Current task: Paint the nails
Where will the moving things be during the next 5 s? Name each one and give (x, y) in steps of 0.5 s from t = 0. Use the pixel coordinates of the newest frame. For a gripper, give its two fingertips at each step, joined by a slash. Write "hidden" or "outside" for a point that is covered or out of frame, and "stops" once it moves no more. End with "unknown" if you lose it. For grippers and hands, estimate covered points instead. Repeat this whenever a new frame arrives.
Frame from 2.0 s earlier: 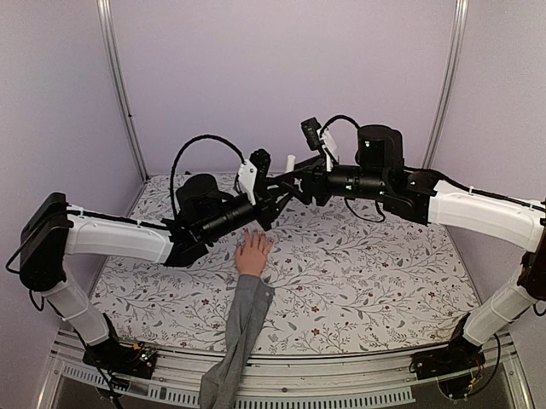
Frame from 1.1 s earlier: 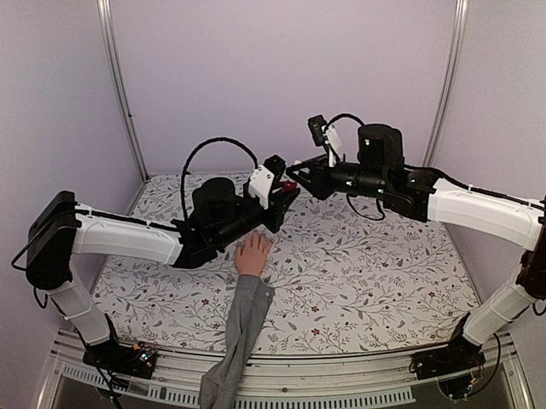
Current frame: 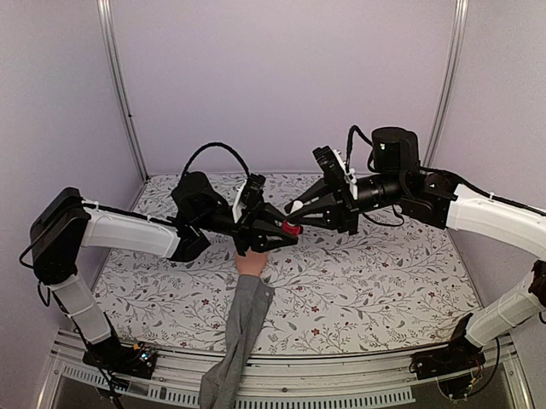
red nail polish bottle: (291, 228) (288, 215) (285, 193) (287, 187) (286, 190) (285, 194) (284, 198) (286, 195) (290, 190) (291, 200) (289, 219)
white nail polish brush cap: (295, 210) (290, 197) (287, 176) (292, 169) (289, 172) (286, 177) (284, 181) (288, 178) (294, 173) (295, 182) (293, 201)
robot's left gripper: (300, 232)/(296, 240) (296, 217)/(295, 224) (291, 193)/(294, 198) (291, 187)/(297, 191) (289, 186)/(294, 190) (289, 187)/(294, 192) (293, 199)/(294, 206) (292, 192)/(294, 198) (295, 189)/(300, 194) (297, 193)/(301, 199) (301, 227)/(299, 235)
robot's right gripper: (289, 217)/(288, 211) (288, 208)/(288, 190) (286, 178)/(300, 160) (284, 170)/(294, 165) (286, 171)/(292, 168) (288, 170)/(291, 169) (288, 180)/(290, 178) (289, 178)/(297, 165) (287, 172)/(291, 169) (286, 177)/(289, 174) (286, 211)/(285, 206)

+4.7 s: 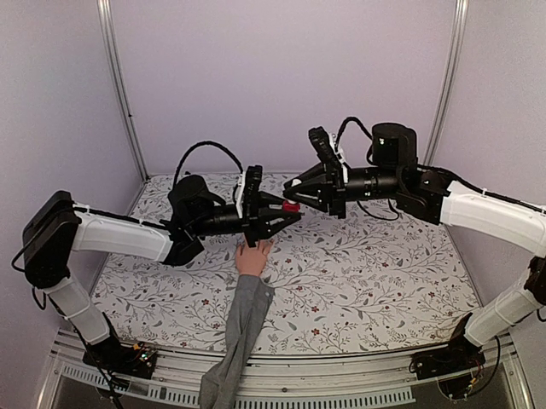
red nail polish bottle: (291, 207) (288, 230) (286, 218) (284, 206) (282, 195) (283, 196) (284, 204) (283, 203) (283, 195) (287, 190) (288, 193)
white nail polish brush cap: (294, 189) (292, 212) (291, 200) (289, 188) (288, 177) (290, 178) (290, 186) (288, 185) (289, 177) (295, 173) (294, 175)
robot's left gripper: (300, 210)/(300, 217) (299, 232)/(296, 240) (288, 198)/(291, 204) (284, 192)/(289, 197) (286, 191)/(292, 196) (289, 192)/(294, 198) (293, 207)/(294, 214) (296, 209)/(297, 217) (291, 195)/(296, 201) (292, 189)/(297, 194) (294, 192)/(298, 199)
robot's right gripper: (285, 193)/(285, 189) (287, 225)/(282, 209) (281, 198)/(289, 179) (283, 180)/(292, 174) (282, 182)/(286, 180) (283, 183)/(285, 181) (282, 196)/(282, 192) (281, 206)/(282, 189) (281, 182)/(290, 171) (286, 176)/(289, 174) (285, 179)/(287, 177)

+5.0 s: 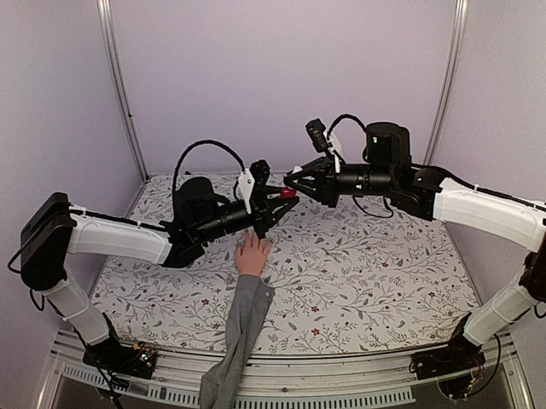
red nail polish bottle: (288, 193) (289, 208) (290, 222) (286, 200) (288, 194) (287, 192) (288, 194) (289, 202) (290, 215) (290, 218) (284, 201)
white nail polish brush cap: (294, 176) (295, 190) (296, 204) (289, 182) (295, 176) (295, 174) (295, 177) (295, 184) (296, 197) (295, 199) (288, 183)
robot's left gripper: (294, 194)/(298, 200) (300, 216)/(299, 224) (302, 225)/(299, 233) (293, 197)/(295, 205) (293, 192)/(298, 198) (289, 189)/(295, 195) (291, 190)/(297, 196) (296, 202)/(299, 208) (301, 223)/(299, 231) (300, 225)/(298, 232) (289, 195)/(291, 201)
robot's right gripper: (285, 181)/(287, 178) (288, 201)/(287, 197) (292, 218)/(287, 204) (287, 207)/(287, 183) (286, 176)/(296, 165) (284, 176)/(292, 172) (288, 175)/(290, 173) (286, 184)/(288, 182) (287, 206)/(286, 202) (290, 219)/(284, 198) (285, 199)/(290, 176)

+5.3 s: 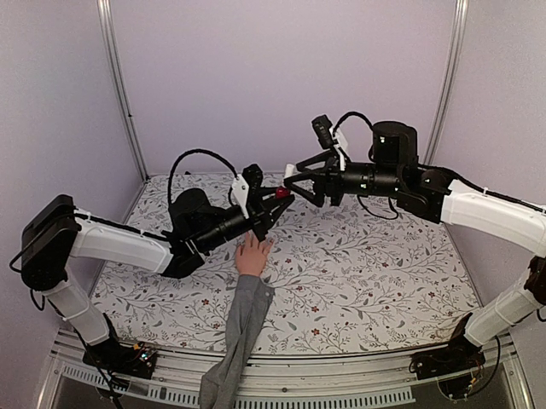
red nail polish bottle: (282, 193) (284, 193) (284, 193) (291, 201) (294, 212) (296, 225) (295, 230) (292, 211) (291, 199) (285, 194) (283, 189)
white nail polish brush cap: (288, 176) (292, 176) (293, 176) (297, 183) (300, 194) (302, 206) (302, 212) (296, 194) (298, 181) (295, 176) (292, 172)
robot's left gripper: (288, 191)/(293, 197) (288, 190)/(294, 196) (289, 190)/(295, 196) (298, 202)/(301, 210) (304, 215)/(304, 223) (307, 231)/(304, 239) (307, 238)/(303, 245) (300, 211)/(299, 219) (297, 196)/(301, 204) (291, 189)/(296, 196) (286, 186)/(292, 192)
robot's right gripper: (285, 182)/(297, 167) (287, 177)/(292, 173) (287, 178)/(289, 175) (291, 187)/(292, 184) (295, 198)/(295, 193) (298, 213)/(296, 208) (298, 224)/(294, 211) (294, 221)/(290, 194) (285, 180)/(292, 166) (285, 183)/(292, 176) (288, 177)/(290, 175)

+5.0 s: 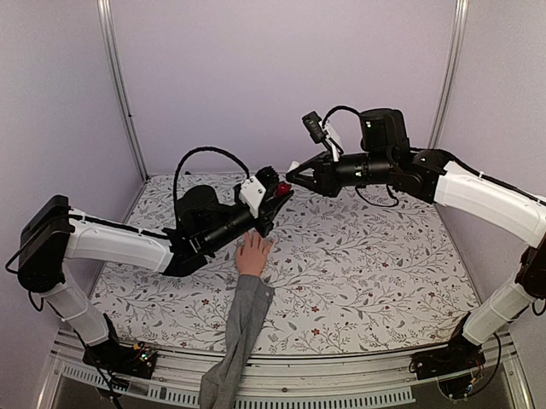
red nail polish bottle: (282, 189) (284, 194) (289, 205) (293, 213) (294, 214) (295, 213) (294, 210) (290, 204) (289, 198) stops
white nail polish brush cap: (292, 171) (293, 176) (297, 186) (300, 195) (302, 196) (302, 196) (299, 194) (295, 187) (297, 180) stops
robot's left gripper: (286, 186)/(292, 192) (289, 189)/(294, 196) (298, 206)/(300, 214) (301, 215)/(301, 224) (304, 216)/(303, 224) (304, 216)/(304, 224) (303, 214)/(303, 221) (295, 201)/(297, 209) (293, 195)/(297, 202) stops
robot's right gripper: (288, 177)/(290, 175) (289, 180)/(291, 178) (295, 194)/(296, 190) (298, 201)/(298, 196) (300, 201)/(299, 196) (300, 202)/(300, 197) (293, 208)/(293, 196) (289, 206)/(295, 182) (293, 183)/(302, 171) (291, 179)/(295, 175) (292, 181)/(293, 178)

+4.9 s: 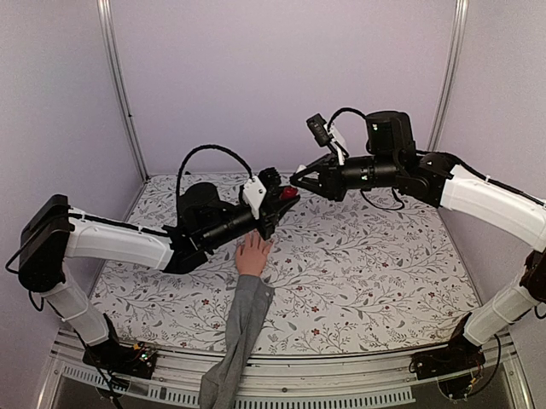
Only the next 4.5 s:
red nail polish bottle: (288, 193) (293, 207) (294, 212) stops
white nail polish brush cap: (299, 175) (301, 188) (303, 193) (305, 193) (305, 193) (307, 192) stops
robot's left gripper: (294, 191)/(299, 198) (300, 207)/(302, 215) (303, 214)/(303, 222) stops
robot's right gripper: (292, 180)/(294, 178) (294, 194)/(294, 190) (296, 200)/(296, 195) (298, 200)/(298, 195) (298, 200)/(298, 195) (298, 200)/(298, 195) (300, 198)/(300, 193) stops

